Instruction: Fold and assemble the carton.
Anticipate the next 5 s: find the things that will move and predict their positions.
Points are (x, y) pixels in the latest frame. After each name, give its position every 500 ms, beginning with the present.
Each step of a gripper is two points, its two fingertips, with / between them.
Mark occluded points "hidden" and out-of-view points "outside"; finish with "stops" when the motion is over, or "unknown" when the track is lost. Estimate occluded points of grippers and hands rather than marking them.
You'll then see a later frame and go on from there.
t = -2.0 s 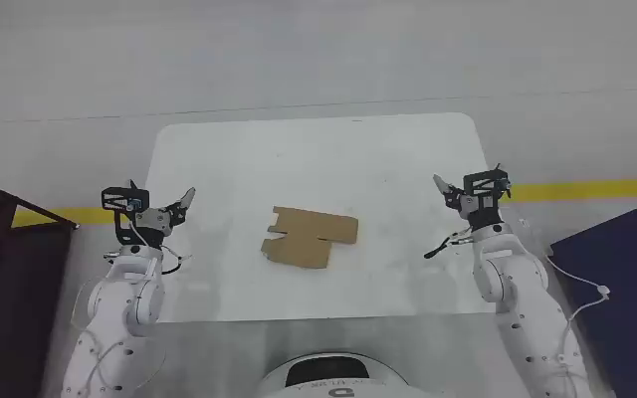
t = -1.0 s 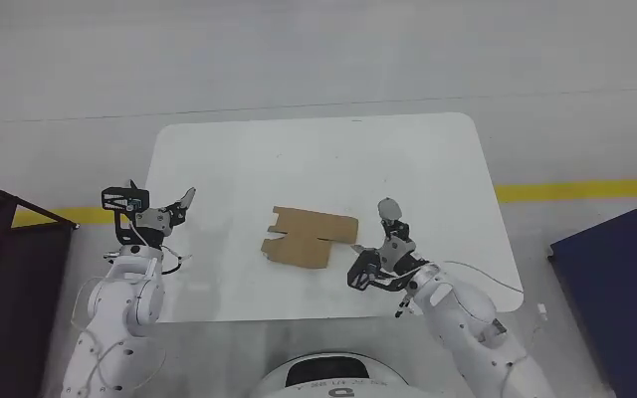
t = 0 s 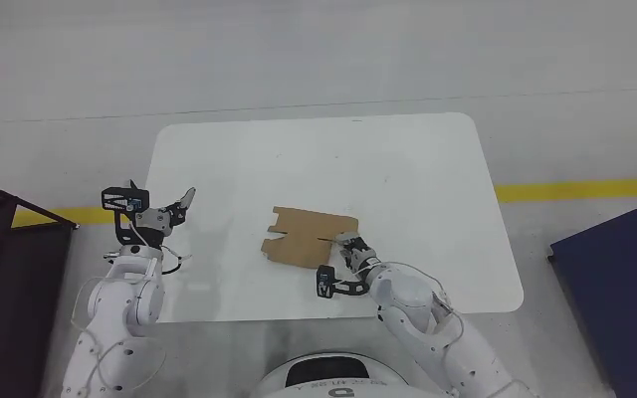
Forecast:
brown cardboard carton: (308, 236) (308, 236) (319, 217) (325, 211) (321, 205) (311, 197) (303, 188) (333, 171) (354, 163) (356, 168) (358, 172)
right gripper: (336, 240)/(338, 235) (336, 235)/(336, 230) (351, 218)/(351, 213) (358, 213)/(358, 208) (355, 210)/(356, 205) (347, 204)/(350, 201) (330, 220)/(332, 215) (336, 205)/(338, 203) (340, 196)/(344, 195) (337, 204)/(342, 203) (336, 208)/(341, 206)

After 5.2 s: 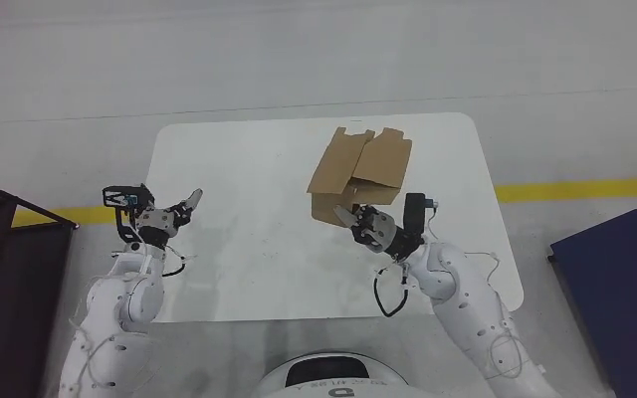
brown cardboard carton: (357, 172) (341, 182) (326, 192) (314, 192) (303, 165) (301, 133) (317, 145) (311, 148) (316, 156) (329, 162) (328, 162)
left gripper: (142, 184)/(201, 190) (226, 200)/(239, 200) (283, 205)/(273, 199) (287, 192)/(287, 185) (279, 172)/(280, 169) (281, 151)/(283, 150) (298, 160)/(301, 163) (296, 166)/(297, 169) (304, 181)/(303, 184) (315, 189)/(313, 191) (313, 184)/(311, 186)
right gripper: (334, 208)/(339, 206) (323, 221)/(327, 219) (312, 234)/(316, 232) (309, 236)/(315, 231) (329, 230)/(344, 209) (367, 226)/(398, 186) (389, 214)/(424, 187) stops

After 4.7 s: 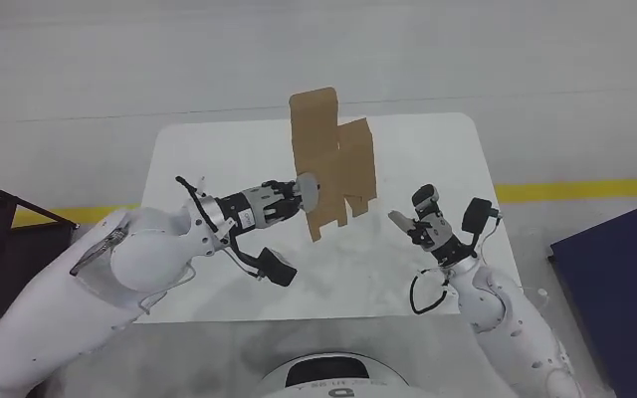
brown cardboard carton: (331, 163) (326, 161) (317, 148) (313, 157) (287, 142) (309, 163) (329, 179) (331, 179) (356, 180) (344, 191) (340, 200)
left gripper: (317, 190)/(316, 192) (310, 179)/(308, 182) (295, 162)/(297, 166) (288, 169)/(294, 175) (266, 162)/(268, 160) (285, 179)/(286, 176) (302, 191)/(304, 188) (304, 191)/(306, 188) (256, 163)/(256, 173) (264, 163)/(267, 176) (279, 174)/(282, 183)
right gripper: (389, 213)/(425, 186) (389, 213)/(425, 186) (389, 213)/(425, 186) (389, 213)/(425, 186) (394, 203)/(405, 180) (376, 194)/(381, 185) (361, 188)/(364, 189) (364, 188)/(367, 189) (389, 185)/(391, 187) (377, 193)/(380, 195) (374, 203)/(377, 204)

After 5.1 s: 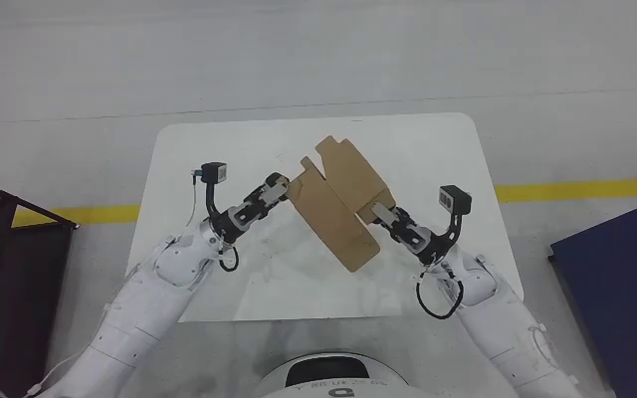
brown cardboard carton: (339, 202) (337, 213) (336, 214) (341, 207) (343, 204) (333, 217) (334, 225) (335, 233) (335, 240) (335, 248) (330, 248)
left gripper: (283, 176)/(286, 185) (287, 181)/(293, 185) (286, 179)/(293, 183) (277, 178)/(283, 183) (264, 177)/(266, 179) (282, 204)/(265, 188) (287, 215)/(279, 211) (291, 223)/(285, 222) (293, 231)/(289, 229) (296, 239)/(293, 237) (300, 242)/(298, 240)
right gripper: (374, 205)/(377, 206) (367, 209)/(370, 209) (363, 216)/(366, 216) (372, 210)/(375, 210) (375, 206)/(378, 207) (366, 214)/(369, 214) (365, 216)/(368, 216) (363, 221)/(366, 221) (361, 227)/(363, 227) (358, 233)/(361, 233) (359, 238)/(362, 237)

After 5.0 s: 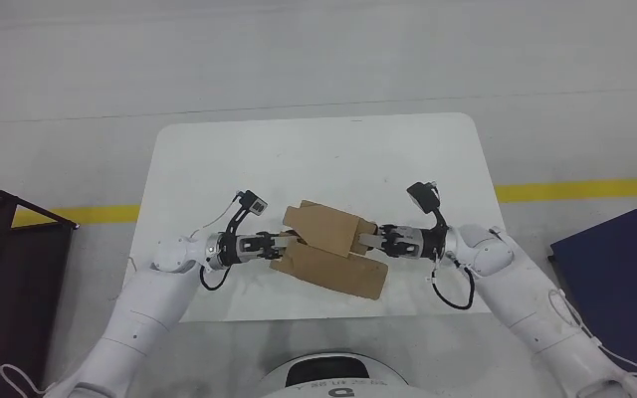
brown cardboard carton: (330, 248) (329, 246) (329, 242) (325, 225) (323, 215) (325, 219) (324, 224) (322, 226) (320, 227) (320, 225) (338, 214)
left gripper: (300, 242)/(298, 240) (291, 249)/(289, 247) (293, 246)/(291, 244) (295, 235)/(293, 233) (297, 229)/(295, 227) (301, 230)/(299, 228) (300, 228)/(298, 225) (295, 222)/(293, 219) (292, 217)/(290, 213) (292, 213)/(288, 207) (276, 187)/(279, 196)
right gripper: (359, 238)/(362, 237) (357, 235)/(360, 233) (354, 236)/(361, 225) (379, 232)/(374, 204) (381, 232)/(369, 200) (365, 234)/(356, 214) (352, 236)/(349, 224) (337, 240)/(341, 231) (327, 242)/(333, 236) (323, 238)/(328, 237) (346, 217)/(350, 217)

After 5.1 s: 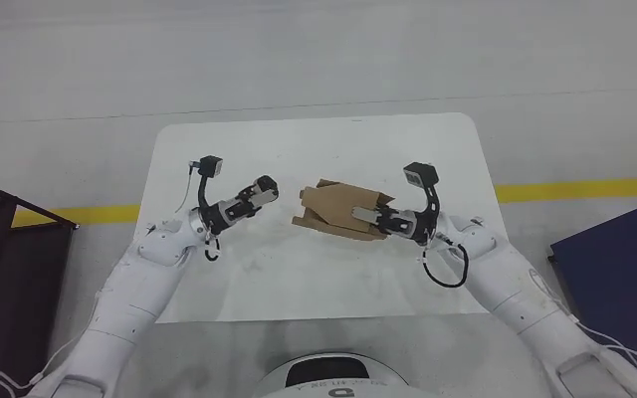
brown cardboard carton: (342, 211) (342, 200) (340, 197) (341, 200) (341, 199) (342, 202) (338, 209) (336, 211) (335, 217) (333, 220) (331, 222)
left gripper: (273, 181)/(277, 194) (283, 208)/(290, 224) (307, 206)/(315, 219) (316, 206)/(321, 214) (315, 201)/(325, 216) (297, 202)/(310, 219) (285, 186)/(279, 198) (291, 187)/(282, 201) (298, 190)/(294, 203) stops
right gripper: (352, 212)/(355, 212) (351, 200)/(354, 201) (345, 207)/(348, 208) (343, 220)/(346, 219) (351, 210)/(354, 210) (355, 201)/(358, 202) (362, 203)/(364, 206) (357, 203)/(359, 206) (348, 208)/(350, 211) (345, 210)/(347, 213) (343, 212)/(345, 215)

